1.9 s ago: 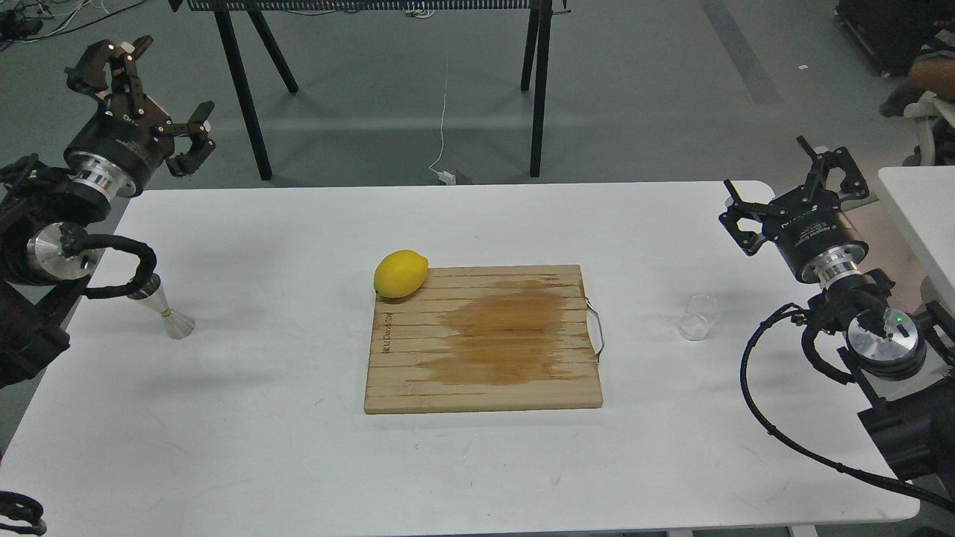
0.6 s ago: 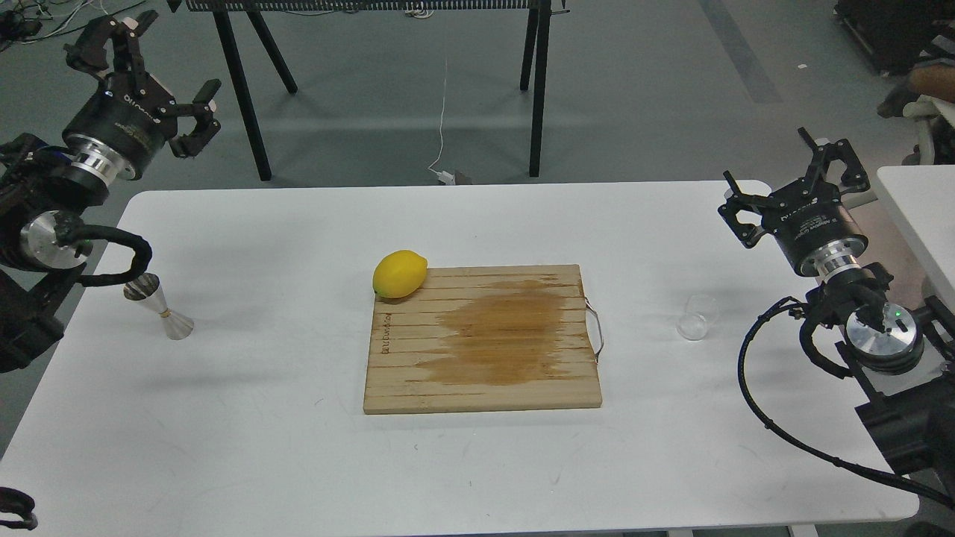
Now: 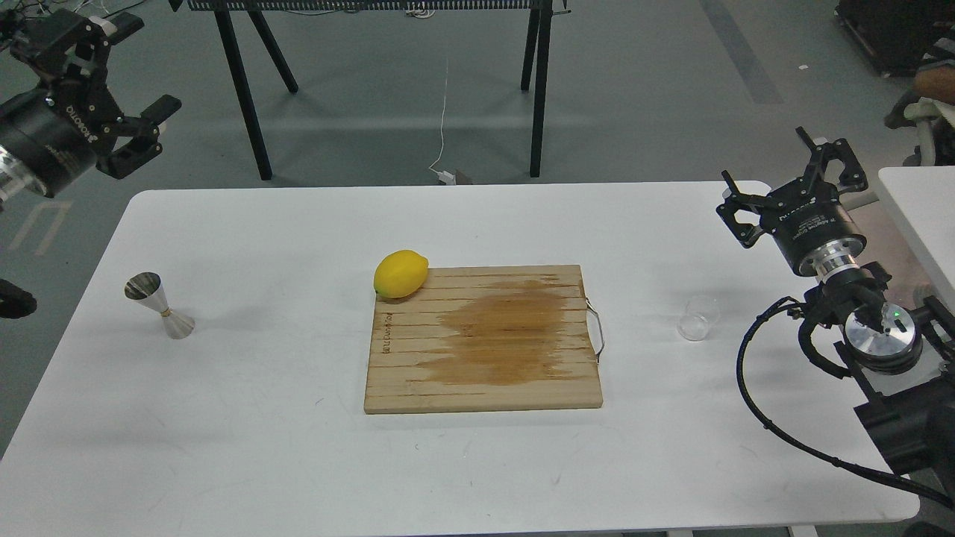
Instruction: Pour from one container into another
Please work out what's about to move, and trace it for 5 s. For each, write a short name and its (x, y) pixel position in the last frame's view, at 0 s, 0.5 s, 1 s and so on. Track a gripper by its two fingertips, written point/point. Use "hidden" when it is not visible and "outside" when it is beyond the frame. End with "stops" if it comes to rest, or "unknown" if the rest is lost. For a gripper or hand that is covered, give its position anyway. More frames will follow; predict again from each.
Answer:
steel jigger: (160, 306) (160, 306) (160, 306) (160, 306) (160, 306) (160, 306) (160, 306) (153, 301) (151, 229) (255, 134) (431, 188)
robot's left gripper: (136, 26)/(170, 99) (131, 147)/(120, 199) (161, 302)/(109, 313) (156, 328)/(96, 330) (177, 322)/(118, 324) (184, 307)/(128, 311) (181, 302)/(142, 305) (162, 303)/(162, 303) (166, 237)/(166, 237) (259, 113)/(259, 113) (470, 200)/(470, 200)
robot's right gripper: (800, 131)/(731, 170) (802, 129)/(732, 168) (817, 118)/(745, 156) (817, 120)/(744, 157) (813, 114)/(741, 153) (814, 113)/(742, 151) (816, 114)/(744, 152) (816, 112)/(744, 151) (817, 108)/(744, 147) (840, 99)/(766, 141) (871, 125)/(796, 162)

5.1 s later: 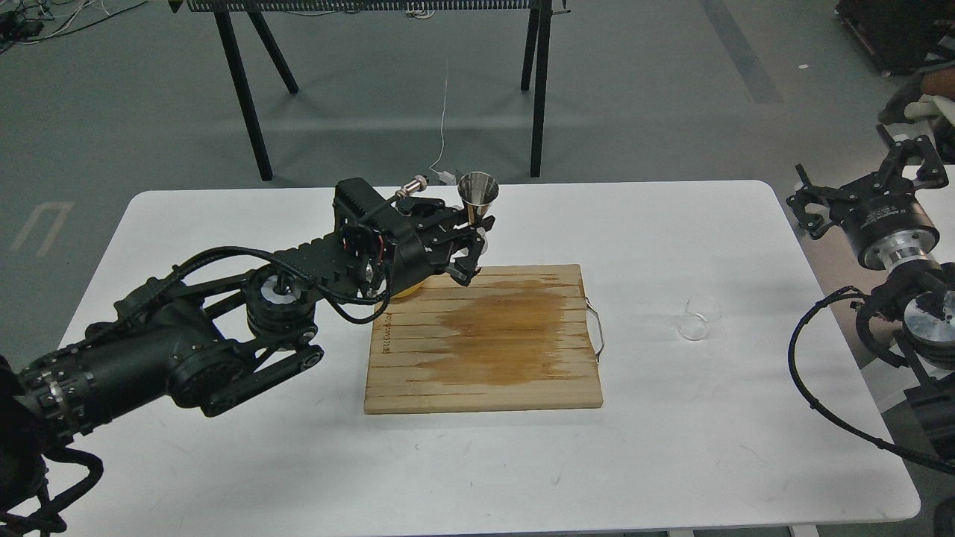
steel jigger: (476, 212) (521, 286) (549, 306) (523, 304) (518, 310) stops
robot's left gripper: (484, 217)/(484, 217) (528, 298)/(528, 297) (553, 316)/(552, 314) (536, 319)/(520, 302) (543, 336)/(506, 296) (530, 331)/(492, 290) (485, 339)/(448, 298) (375, 252)/(329, 219) (245, 89)/(228, 135) (184, 74)/(212, 136) (186, 69)/(215, 132)
robot's right gripper: (880, 127)/(805, 163) (881, 130)/(806, 165) (876, 131)/(802, 167) (876, 130)/(802, 166) (874, 130)/(800, 166) (875, 129)/(801, 165) (873, 128)/(799, 165) (874, 108)/(797, 147) (869, 79)/(789, 120) (875, 131)/(793, 177) (849, 273)/(771, 285)

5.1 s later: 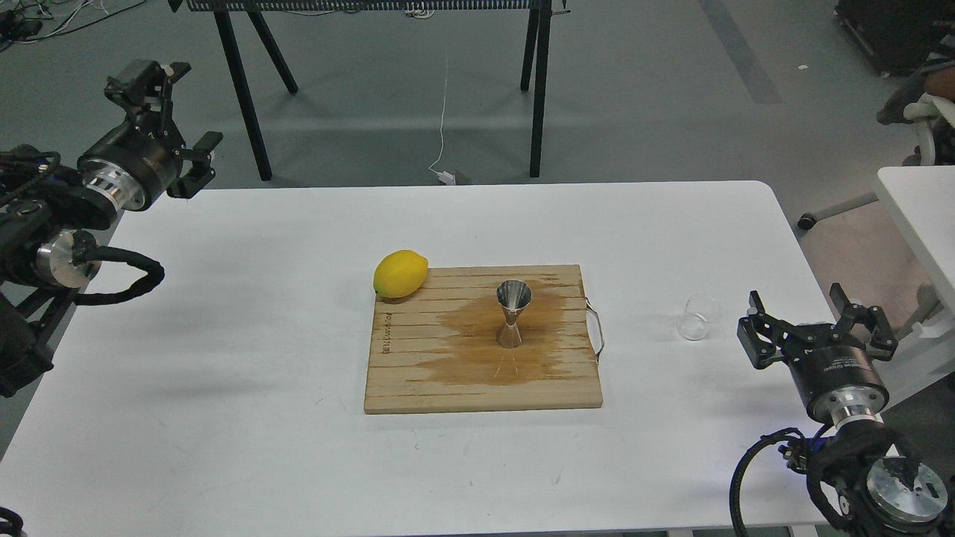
small clear glass cup: (698, 316) (698, 316) (698, 316) (698, 316) (697, 315) (694, 313) (668, 285) (625, 244) (592, 221) (571, 222) (552, 236)
robot's left gripper: (186, 68)/(215, 131) (180, 60)/(210, 124) (171, 48)/(203, 113) (166, 46)/(198, 111) (163, 43)/(195, 108) (159, 40)/(193, 106) (159, 41)/(193, 106) (158, 39)/(191, 105) (147, 33)/(182, 99) (146, 29)/(181, 96) (142, 26)/(178, 94)
robot's right gripper: (838, 285)/(763, 292) (777, 328)/(713, 327) (739, 324)/(680, 328) (731, 319)/(676, 324) (718, 313)/(680, 317) (703, 307)/(686, 309) (678, 278)/(661, 281) (633, 224)/(615, 231) (601, 206)/(584, 216) (579, 211)/(564, 225) (555, 222)/(543, 238)

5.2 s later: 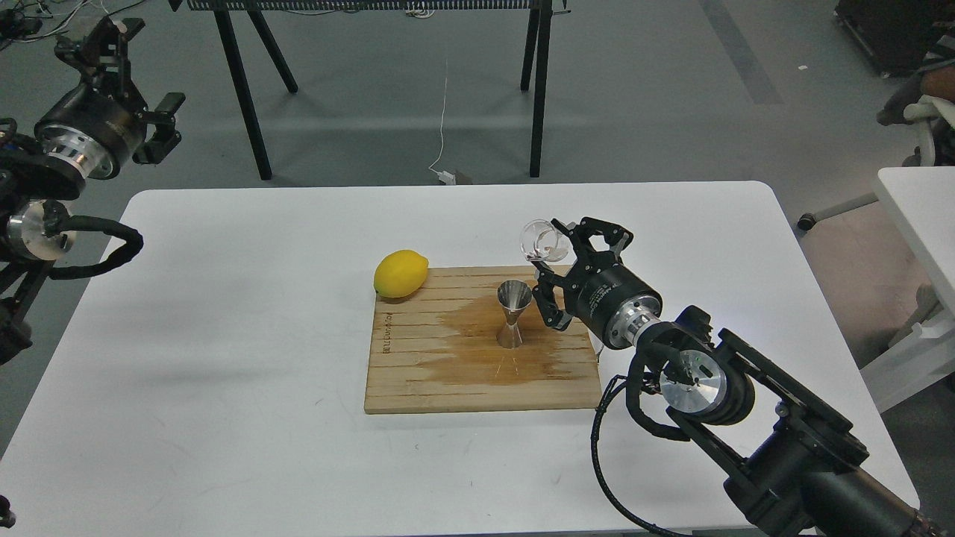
small clear glass cup: (543, 242) (537, 253) (536, 258) (532, 259) (532, 261) (531, 261) (532, 258) (537, 254) (532, 261) (529, 262) (521, 254)
robot's left gripper: (139, 24)/(176, 92) (131, 15)/(170, 83) (131, 13)/(170, 82) (129, 11)/(169, 80) (130, 12)/(170, 81) (130, 12)/(169, 81) (128, 8)/(167, 77) stops
robot's right gripper: (550, 230)/(539, 246) (542, 240)/(533, 256) (539, 247)/(532, 264) (533, 240)/(528, 258) (538, 240)/(535, 258) (534, 239)/(533, 257) (532, 239)/(532, 256) (539, 233)/(540, 249) (530, 244)/(533, 260) (530, 240)/(532, 256) (523, 233)/(526, 250)

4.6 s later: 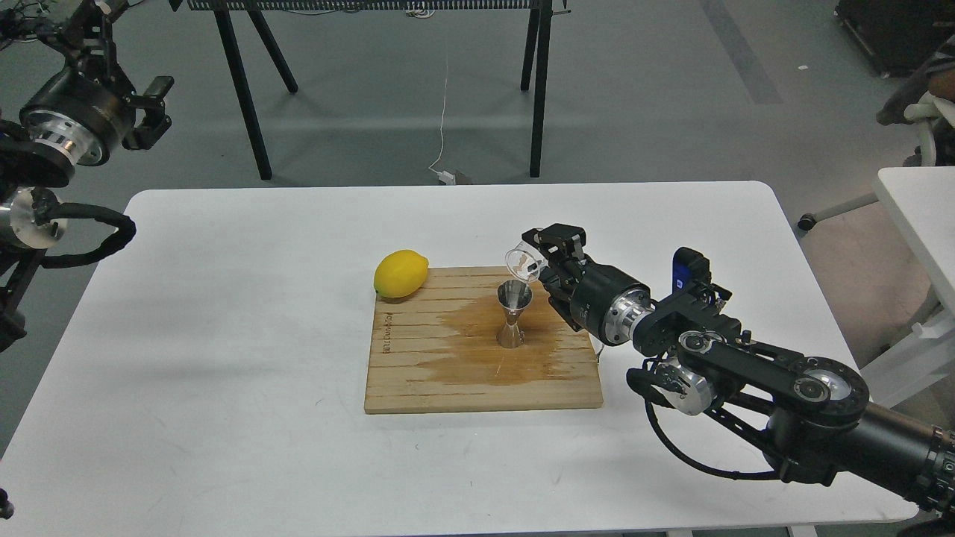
small clear glass cup: (528, 261) (518, 251) (515, 253) (513, 255) (513, 261) (518, 258) (519, 254) (519, 254) (519, 252) (526, 235) (709, 152)
robot's left gripper: (124, 5)/(164, 75) (124, 5)/(164, 75) (121, 4)/(161, 74) (120, 4)/(161, 74) outside/(161, 69) outside/(160, 68) outside/(159, 67) outside/(156, 64) outside/(154, 64) stops
robot's right gripper: (529, 239)/(532, 255) (517, 228)/(520, 245) (508, 232)/(512, 249) (511, 232)/(516, 248) (512, 237)/(518, 252) (517, 236)/(523, 249) (517, 233)/(524, 246) (516, 233)/(523, 247) (516, 232)/(523, 246) (527, 201)/(528, 220) (713, 137)/(690, 149)

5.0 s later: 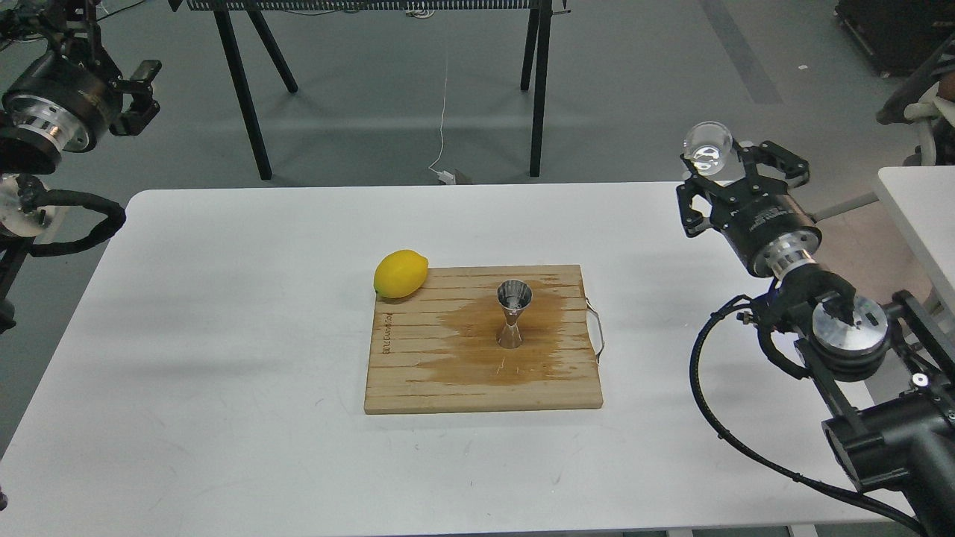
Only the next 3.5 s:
small clear glass cup: (707, 149) (759, 236) (749, 276) (741, 300) (736, 308) stops
robot's left gripper: outside/(151, 60) outside/(152, 48) outside/(153, 47) outside/(149, 46) outside/(149, 46) outside/(148, 45) outside/(151, 36) (173, 38)/(217, 102)
robot's right gripper: (706, 135)/(683, 148) (768, 235)/(745, 237) (761, 285)/(740, 284) (757, 294)/(724, 292) (765, 311)/(709, 306) (763, 299)/(705, 294) (829, 182)/(757, 189) (801, 86)/(730, 126)

